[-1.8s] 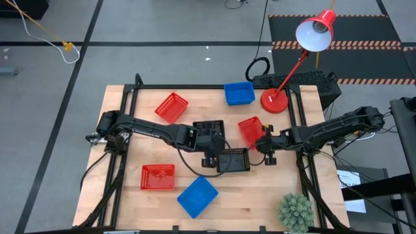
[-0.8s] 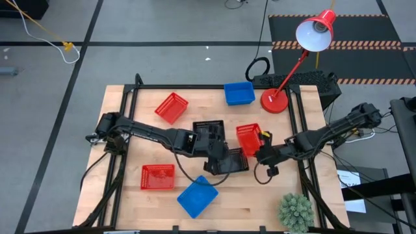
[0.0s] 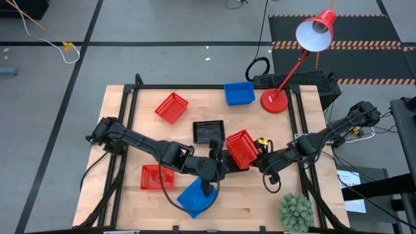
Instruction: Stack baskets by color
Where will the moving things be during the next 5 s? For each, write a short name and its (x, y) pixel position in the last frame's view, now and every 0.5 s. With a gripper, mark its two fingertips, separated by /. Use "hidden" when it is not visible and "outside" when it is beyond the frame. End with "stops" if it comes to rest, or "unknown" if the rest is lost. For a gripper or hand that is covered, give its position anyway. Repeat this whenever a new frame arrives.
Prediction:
red plastic basket: (242, 149) (236, 157) (233, 159) (232, 161) (233, 164) (233, 164) (233, 164) (233, 164) (228, 164) (220, 164) (212, 164)
robot's left gripper: (231, 162)/(228, 171) (228, 165)/(225, 181) (226, 172)/(222, 186) (231, 175)/(225, 189) (227, 173)/(222, 186) (227, 169)/(223, 181) (226, 170)/(224, 175) (228, 172)/(225, 178) (227, 174)/(226, 175) (226, 175)/(226, 175) (220, 171)/(219, 171)
robot's right gripper: (249, 164)/(249, 164) (244, 172)/(243, 172) (240, 175)/(240, 175) (240, 176)/(239, 176) (240, 178)/(240, 178) (241, 179)/(241, 179) (241, 179)/(241, 178) (241, 179)/(241, 178) (241, 178)/(241, 178) (240, 179)/(236, 172) (248, 179)/(243, 165)

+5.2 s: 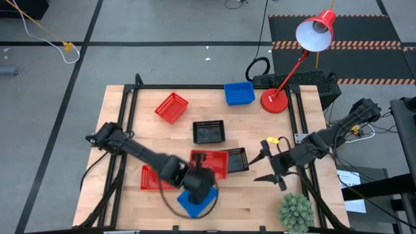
red plastic basket: (209, 164) (188, 176) (172, 181) (163, 175) (161, 172) (159, 174) stops
robot's left gripper: (209, 177)/(209, 178) (186, 197)/(186, 197) (175, 197)/(175, 198) (163, 189)/(163, 190) (159, 184)/(159, 185) (158, 186)/(158, 186) (158, 186)/(158, 186) (157, 186)/(157, 186) (158, 185)/(157, 187) (157, 183)/(157, 190) (165, 186)/(165, 191)

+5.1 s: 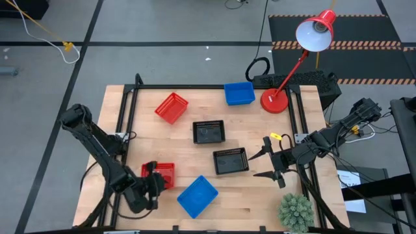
blue plastic basket: (198, 196) (198, 196) (198, 196) (198, 196) (198, 196) (198, 196) (198, 195) (201, 196) (207, 202) (214, 197) (218, 184)
robot's left gripper: (169, 184)/(169, 188) (186, 163)/(186, 168) (193, 156)/(193, 161) (192, 152)/(192, 157) stops
robot's right gripper: (253, 175)/(249, 160) (247, 181)/(242, 167) (229, 204)/(223, 191) (215, 207)/(211, 198) (214, 203)/(210, 195) (214, 199)/(212, 195) (213, 196)/(213, 196) (216, 198)/(216, 197) (221, 203)/(221, 203) (229, 198)/(229, 198) (234, 188)/(234, 188)

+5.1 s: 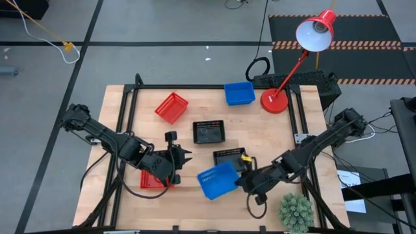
blue plastic basket: (219, 181) (224, 137) (230, 102) (234, 85) (237, 84) (239, 86) (240, 90) stops
robot's left gripper: (192, 152)/(192, 157) (192, 151)/(193, 156) (194, 141)/(195, 146) (194, 138)/(195, 143) stops
robot's right gripper: (234, 184)/(234, 183) (239, 146)/(239, 146) (243, 109)/(243, 108) (245, 90)/(245, 90) (248, 88)/(248, 88) (250, 90)/(250, 90) (250, 93)/(250, 92) (250, 94)/(250, 93) (250, 96)/(250, 92) (239, 103)/(239, 100) (234, 106)/(233, 106)

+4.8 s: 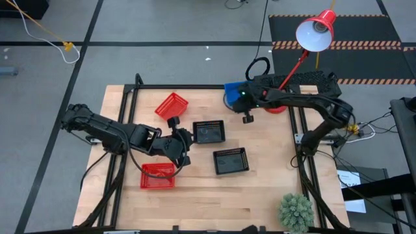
robot's left gripper: (195, 135)/(197, 140) (195, 135)/(196, 140) (195, 135)/(196, 140) (193, 136)/(195, 140) (218, 161)/(218, 166) (226, 170)/(227, 181) (226, 169)/(227, 176) (227, 174)/(227, 177) (227, 179)/(227, 179) (226, 180)/(226, 180) (222, 175)/(222, 176)
robot's right gripper: (235, 105)/(235, 105) (233, 103)/(233, 103) (231, 107)/(231, 107) (237, 126)/(237, 126) (247, 148)/(247, 148) (251, 156)/(251, 156) (252, 159)/(252, 159) (252, 159)/(252, 159) (252, 159)/(252, 159) (254, 158)/(254, 158) (257, 156)/(257, 156)

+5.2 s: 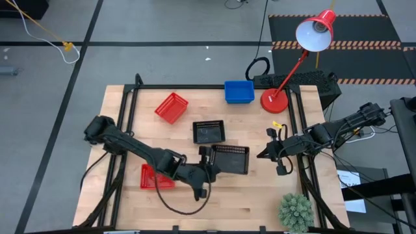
black plastic basket: (229, 159) (223, 148) (217, 137) (213, 131) (211, 131) stops
robot's left gripper: (220, 171)/(220, 172) (215, 158)/(215, 159) (211, 149)/(211, 149) (208, 141)/(208, 142) (206, 140)/(206, 142) (205, 138)/(205, 139) (206, 139)/(206, 140) (205, 139)/(206, 142) (201, 141)/(201, 145) (199, 148)/(199, 148) (196, 145)/(196, 145)

